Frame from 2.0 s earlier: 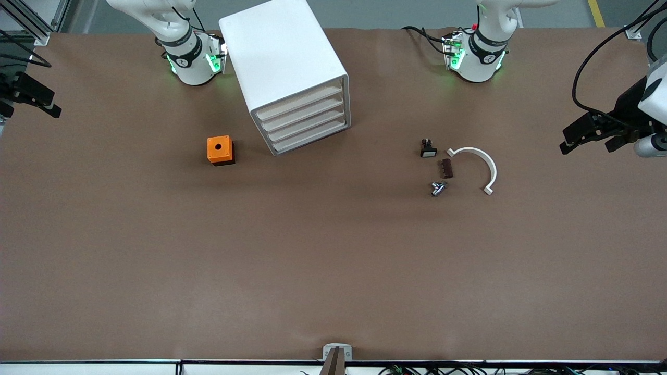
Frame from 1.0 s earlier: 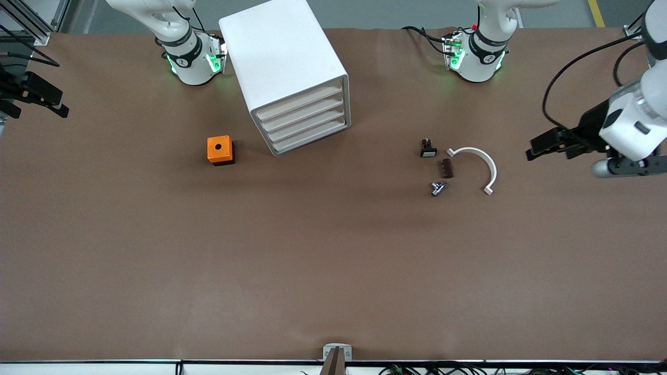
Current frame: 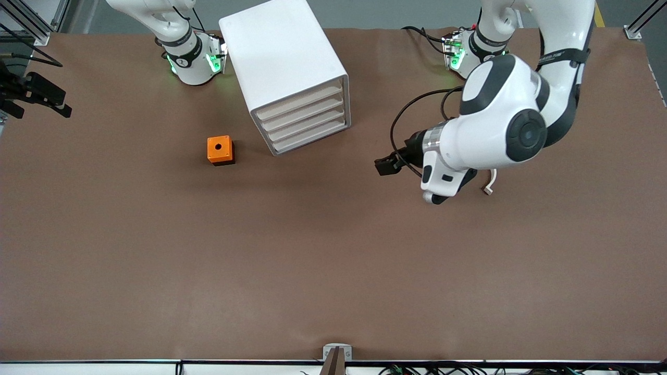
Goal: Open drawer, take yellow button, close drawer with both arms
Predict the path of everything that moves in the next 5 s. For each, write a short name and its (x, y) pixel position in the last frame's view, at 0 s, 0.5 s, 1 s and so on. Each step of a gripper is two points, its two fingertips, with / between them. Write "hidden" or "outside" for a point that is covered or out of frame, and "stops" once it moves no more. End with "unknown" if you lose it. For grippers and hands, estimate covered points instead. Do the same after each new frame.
white top drawer: (288, 68) (288, 68) (288, 68) (288, 68) (288, 68) (288, 68) (288, 68) (288, 68) (288, 68) (290, 74) (301, 102)
robot's left gripper: (378, 164)/(405, 145) (348, 174)/(365, 145) (339, 147)/(350, 118) (341, 135)/(345, 110) (338, 129)/(339, 109) (329, 111)/(330, 96) (328, 102)/(328, 88) (328, 89)/(327, 80) (327, 82)/(327, 79) (329, 88)/(329, 87) (343, 120)/(343, 118)

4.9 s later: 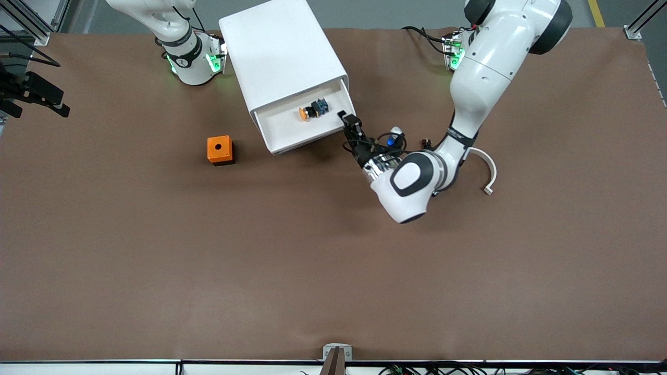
white top drawer: (299, 98) (309, 117) stops
yellow push button with black and blue body: (314, 109) (326, 129) stops
robot's left gripper: (339, 112)/(339, 111) (352, 133)/(352, 131) (352, 143)/(355, 128) (348, 160)/(364, 133) (369, 183)/(389, 158) (398, 209)/(421, 188) (419, 226)/(445, 206) (432, 233)/(460, 213) (425, 230)/(454, 211) stops
robot's right gripper: (22, 114)/(67, 113) (22, 114)/(66, 114) (21, 114)/(66, 114) (20, 114)/(64, 114) (38, 136)/(79, 136) (54, 160)/(93, 161) (65, 156)/(101, 161) (91, 140)/(124, 152) (152, 114)/(183, 133) (210, 94)/(238, 117) (268, 86)/(291, 110)

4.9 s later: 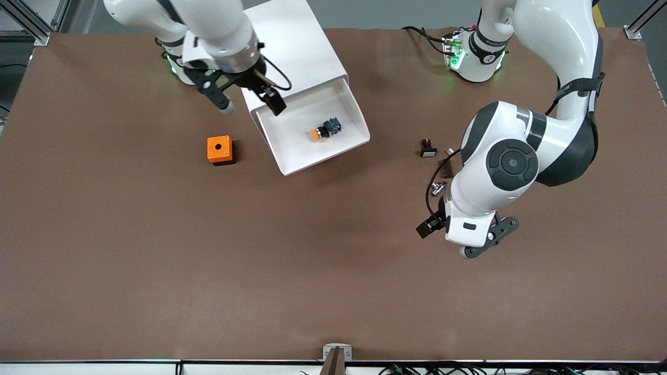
yellow push button with black and blue body: (326, 129) (326, 129) (326, 129) (326, 129) (326, 129) (326, 129) (326, 129) (319, 132) (304, 139) (255, 147) (199, 164)
robot's left gripper: (425, 231)/(454, 211) (426, 231)/(455, 211) (426, 231)/(455, 212) (426, 231)/(455, 212) (426, 231)/(455, 212) (412, 224)/(441, 206) (388, 210)/(418, 194) (389, 211)/(419, 196) (390, 211)/(419, 196) (382, 207)/(411, 192) (351, 195)/(379, 179)
robot's right gripper: (254, 88)/(279, 112) (296, 96)/(316, 119) (308, 111)/(327, 135) (315, 118)/(333, 141) (320, 121)/(335, 141) (322, 126)/(333, 140) (324, 128)/(332, 138) (324, 130)/(332, 140) (306, 136)/(315, 146) (258, 141)/(269, 151) (185, 154)/(200, 161)

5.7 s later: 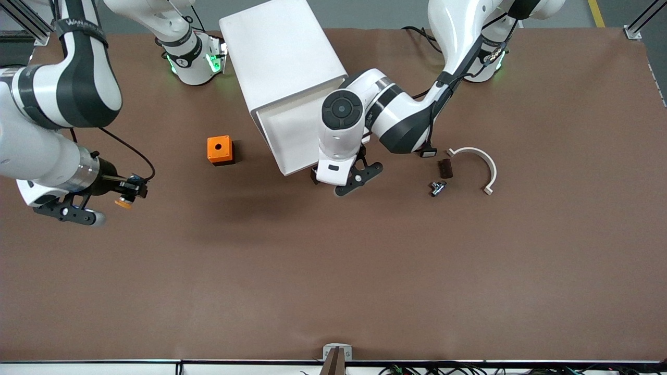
white top drawer: (310, 118) (305, 111) (297, 94) (293, 82) (288, 69) stops
yellow push button with black and blue body: (128, 194) (135, 216) (146, 227) (152, 229) (157, 231) stops
robot's left gripper: (324, 179)/(350, 163) (310, 166)/(337, 151) (296, 149)/(324, 136) (288, 135)/(315, 124) (281, 125)/(308, 113) (278, 122)/(304, 108) (287, 142)/(313, 126) (332, 179)/(357, 157) (428, 162)/(461, 150) (517, 148)/(554, 140) (558, 151)/(595, 144)
robot's right gripper: (129, 190)/(144, 194) (133, 213)/(148, 214) (143, 225)/(157, 224) (150, 225)/(162, 225) (154, 228)/(166, 228) (155, 233)/(168, 233) (153, 235)/(165, 234) (147, 235)/(169, 233) (140, 230)/(168, 229) (122, 217)/(153, 216) (106, 197)/(139, 196)

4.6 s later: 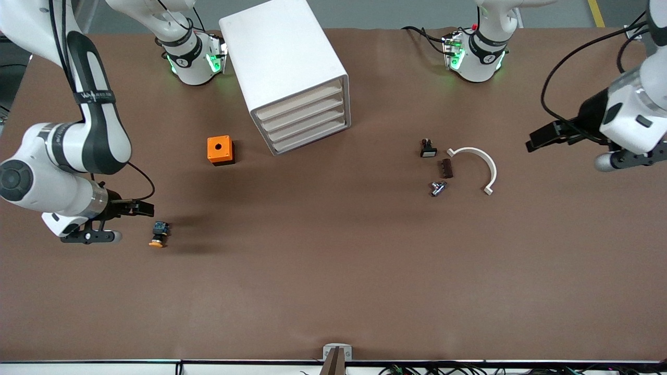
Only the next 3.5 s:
robot's left gripper: (530, 148)/(567, 142) (563, 152)/(600, 144) (574, 154)/(612, 148) (577, 155)/(615, 150) (585, 155)/(625, 150) (580, 128)/(623, 126) stops
robot's right gripper: (119, 213)/(150, 213) (102, 192)/(135, 191) (81, 168)/(117, 168) (67, 155)/(105, 155) (59, 150)/(97, 150) (54, 150)/(93, 150) (51, 151)/(91, 151) (46, 152)/(86, 152)

